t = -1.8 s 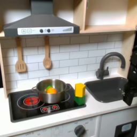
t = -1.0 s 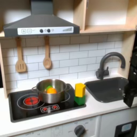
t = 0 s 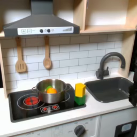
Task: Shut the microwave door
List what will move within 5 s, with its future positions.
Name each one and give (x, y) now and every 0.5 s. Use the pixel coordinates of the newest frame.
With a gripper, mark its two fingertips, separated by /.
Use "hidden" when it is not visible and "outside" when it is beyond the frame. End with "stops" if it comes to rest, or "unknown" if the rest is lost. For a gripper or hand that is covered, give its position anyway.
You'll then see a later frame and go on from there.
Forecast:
white toy microwave door: hidden hidden hidden hidden hidden hidden (133, 19) (128, 18) (123, 16) (119, 15) (116, 15)
gripper: (133, 104)/outside outside outside outside outside (132, 82)/outside (117, 78)/(127, 75) (102, 75)/(111, 71) (98, 74)/(106, 70) (102, 70)/(111, 66) (102, 67)/(110, 63)

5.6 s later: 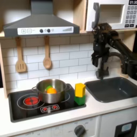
gripper: (95, 64)/(102, 60) (94, 64)/(101, 60) (93, 64)/(101, 60) (92, 63)/(99, 59) (93, 65)/(100, 61) (99, 61)/(107, 56) (100, 57)/(107, 51) (94, 59)/(101, 53) (92, 60)/(99, 55) (93, 56)/(100, 50) (92, 52)/(99, 47)

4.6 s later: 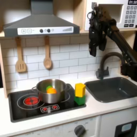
gripper: (93, 54)/(100, 49) (92, 52)/(99, 48) (94, 61)/(101, 56) (102, 75)/(110, 70) (111, 91)/(120, 86) (121, 98)/(132, 95) (123, 99)/(134, 95) (123, 99)/(134, 95) (123, 99)/(134, 95) (123, 99)/(134, 95) (118, 100)/(128, 96)

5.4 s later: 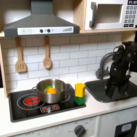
gripper: (108, 96)/(119, 93) (100, 86)/(108, 83) (91, 74)/(92, 74) (82, 65)/(82, 65) (76, 59)/(76, 59) (70, 58)/(70, 58) (66, 51)/(66, 51) (60, 46)/(60, 46) (59, 39)/(59, 39) (53, 36)/(53, 36) (50, 34)/(50, 34)

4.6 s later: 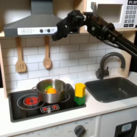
gripper: (52, 36)/(52, 36) (50, 33)/(50, 33) (50, 32)/(50, 32) (50, 32)/(50, 32) (48, 31)/(48, 31) (48, 31)/(48, 31) (59, 37)/(59, 37) (79, 56)/(79, 56) (94, 73)/(94, 73) (102, 84)/(102, 84) (102, 88)/(107, 86)

